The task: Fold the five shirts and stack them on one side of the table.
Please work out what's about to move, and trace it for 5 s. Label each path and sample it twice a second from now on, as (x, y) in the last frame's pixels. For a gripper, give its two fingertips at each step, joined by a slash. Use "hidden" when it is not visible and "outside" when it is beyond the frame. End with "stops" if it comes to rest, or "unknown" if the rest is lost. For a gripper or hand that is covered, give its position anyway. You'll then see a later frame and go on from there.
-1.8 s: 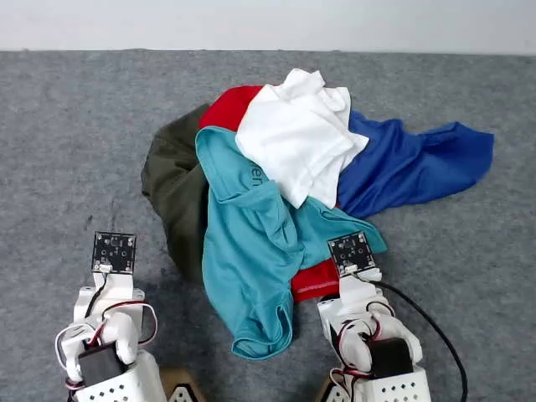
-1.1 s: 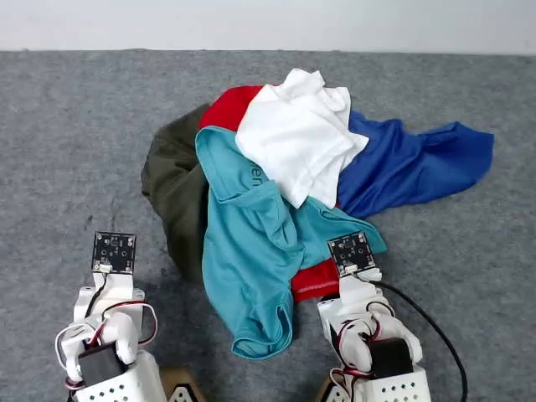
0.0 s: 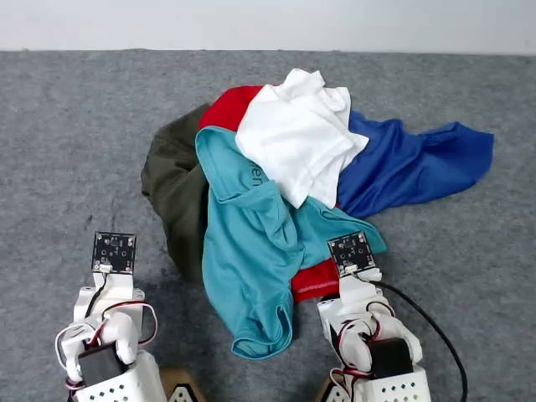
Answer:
left gripper: (112, 303)/(119, 303) (112, 303)/(119, 303) (112, 303)/(119, 303) (112, 303)/(119, 303) (112, 303)/(119, 303) (87, 241)/(94, 240) (72, 231)/(80, 227) (73, 261)/(80, 257) (71, 270)/(78, 268) (100, 246)/(113, 245) (204, 209)/(229, 221)
right gripper: (350, 303)/(357, 301) (350, 303)/(357, 301) (350, 303)/(357, 301) (350, 303)/(357, 301) (350, 303)/(357, 301) (350, 303)/(357, 301) (389, 283)/(396, 282) (417, 265)/(425, 263) (421, 256)/(445, 251) (419, 241)/(461, 236) (408, 227)/(446, 226)

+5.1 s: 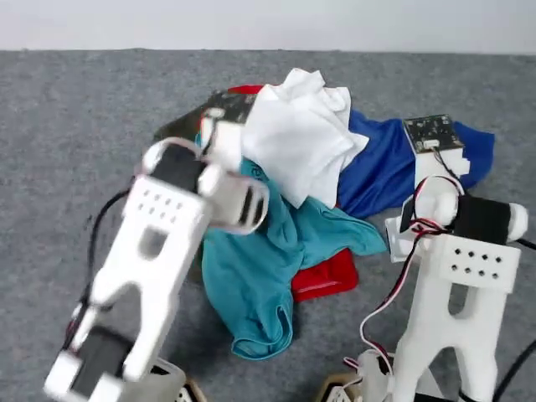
teal shirt: (266, 238) (266, 238) (255, 228) (106, 228) (58, 261) (56, 256) stops
olive green shirt: (190, 197) (190, 197) (190, 197) (190, 197) (190, 197) (190, 197) (190, 197) (189, 191) (142, 148) (3, 198) (39, 219)
left gripper: (231, 209)/(260, 225) (260, 203)/(268, 207) (177, 132)/(185, 134) outside outside outside (161, 163)/(193, 159) (171, 165)/(183, 164) (79, 110)/(86, 107) outside (0, 163)/(12, 124)
right gripper: (407, 228)/(445, 226) (404, 235)/(441, 233) (404, 236)/(441, 234) (399, 249)/(437, 245) (397, 254)/(435, 250) (396, 254)/(434, 250) (395, 254)/(433, 250) (395, 255)/(433, 250) (394, 264)/(430, 256) stops

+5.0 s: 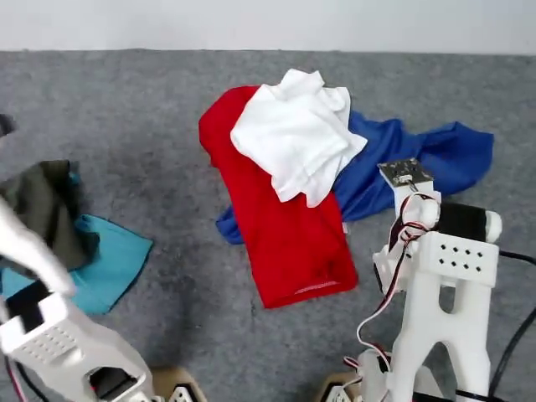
red shirt: (280, 201) (276, 199) (273, 197) (195, 173) (65, 187) (16, 200) (41, 166) (70, 158) (85, 176) stops
white shirt: (299, 136) (300, 134) (301, 133) (269, 126) (241, 133) (229, 136) stops
left gripper: (0, 163)/(12, 124) (88, 154)/(98, 130) (175, 145)/(184, 137) (154, 107)/(162, 107) outside (0, 160)/(20, 122) (10, 122)/(23, 104) outside outside (162, 126)/(209, 113) (191, 140)/(206, 138)
right gripper: (393, 264)/(430, 256) (392, 266)/(429, 259) (392, 269)/(428, 261) (391, 271)/(428, 262) (391, 271)/(428, 262) (391, 271)/(428, 262) (391, 271)/(428, 262) (391, 271)/(428, 262) (390, 271)/(426, 262) (386, 271)/(423, 261) (384, 273)/(421, 263)

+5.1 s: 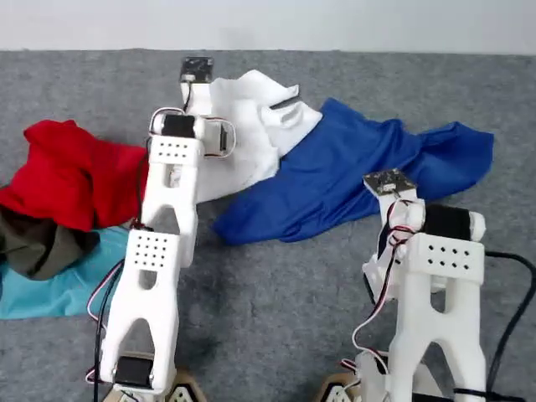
white shirt: (234, 134) (134, 100) (47, 133) (12, 147) stops
royal blue shirt: (352, 173) (352, 173) (352, 173) (352, 173) (352, 173) (352, 173) (346, 176) (310, 187) (297, 191) stops
left gripper: (198, 143)/(205, 144) (72, 97)/(80, 95) (22, 123)/(44, 90) (43, 103)/(82, 59) (119, 102)/(162, 71) (209, 180)/(230, 175) (231, 224)/(241, 227) (167, 216)/(174, 217) (145, 206)/(182, 205) (132, 212)/(184, 210) (129, 219)/(183, 216)
right gripper: (384, 274)/(420, 264) (383, 277)/(420, 267) (383, 278)/(419, 267) (383, 279)/(419, 267) (383, 279)/(419, 267) (383, 279)/(419, 267) (383, 279)/(419, 267) (383, 279)/(419, 267) (385, 265)/(421, 251) (417, 217)/(449, 205) (424, 199)/(448, 190)

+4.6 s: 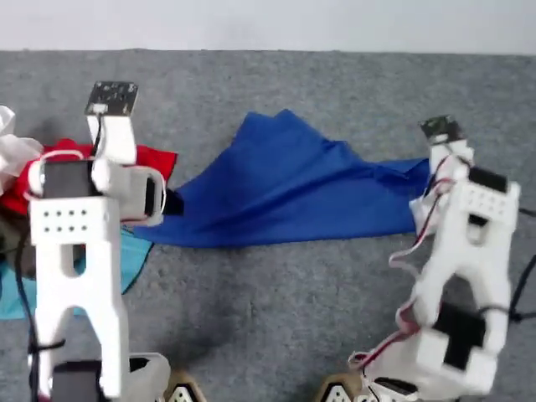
royal blue shirt: (296, 192) (296, 193) (295, 194) (294, 196) (293, 204) (293, 215) stops
left gripper: (129, 214)/(183, 211) (129, 220)/(183, 218) (129, 226)/(183, 224) (129, 231)/(183, 229) (129, 231)/(183, 230) (129, 232)/(184, 232) (131, 235)/(185, 240) stops
right gripper: (425, 206)/(456, 194) (424, 197)/(446, 189) (422, 189)/(436, 183) (416, 189)/(422, 185) (395, 227)/(400, 221) (401, 264)/(414, 253) (412, 227)/(454, 197) (358, 212)/(389, 188) (346, 199)/(365, 182) (334, 201)/(339, 196) (295, 234)/(299, 228)

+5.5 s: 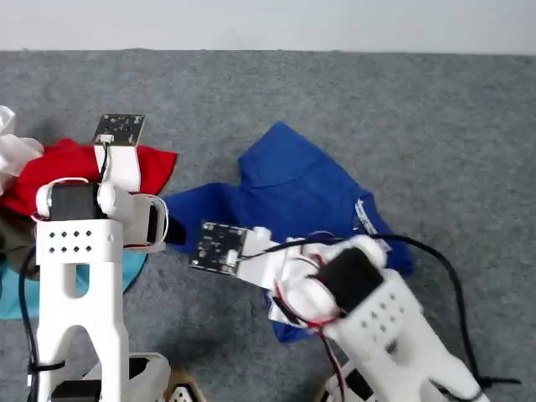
royal blue shirt: (293, 229) (293, 230) (293, 230) (293, 230) (293, 230) (296, 229) (313, 221) (333, 214) (365, 205) (373, 203) (373, 203)
left gripper: (131, 235)/(185, 240) (131, 235)/(185, 240) (131, 235)/(185, 240) (131, 235)/(185, 240) (131, 235)/(185, 240) (131, 235)/(185, 240) (131, 235)/(185, 240) (131, 235)/(186, 240) (136, 233)/(189, 239) (226, 224)/(276, 245) (319, 236)/(353, 262)
right gripper: (293, 283)/(310, 254) (350, 231)/(377, 200) (355, 177)/(380, 156) (342, 177)/(362, 160) (344, 180)/(356, 170) (351, 182)/(357, 178) (379, 177)/(385, 173) (409, 171)/(419, 167) (450, 157)/(473, 150) (480, 173)/(508, 165) (504, 201)/(529, 193)

